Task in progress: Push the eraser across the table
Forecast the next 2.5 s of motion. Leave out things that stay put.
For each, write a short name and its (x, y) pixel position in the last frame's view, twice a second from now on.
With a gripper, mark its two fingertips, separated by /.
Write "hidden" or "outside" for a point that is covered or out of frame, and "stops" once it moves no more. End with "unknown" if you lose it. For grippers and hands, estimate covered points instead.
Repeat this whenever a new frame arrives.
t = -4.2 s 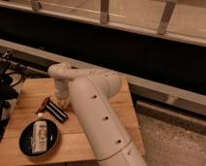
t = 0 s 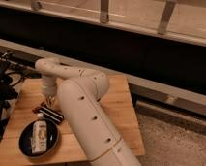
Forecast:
black and white striped eraser: (51, 115) (51, 115) (51, 115) (51, 115) (51, 115) (53, 120)
robot's right gripper: (50, 109)/(52, 109) (50, 108)/(51, 108) (49, 108)/(50, 107) (53, 107)/(54, 107) (55, 111)/(56, 111) (55, 116)/(57, 116)

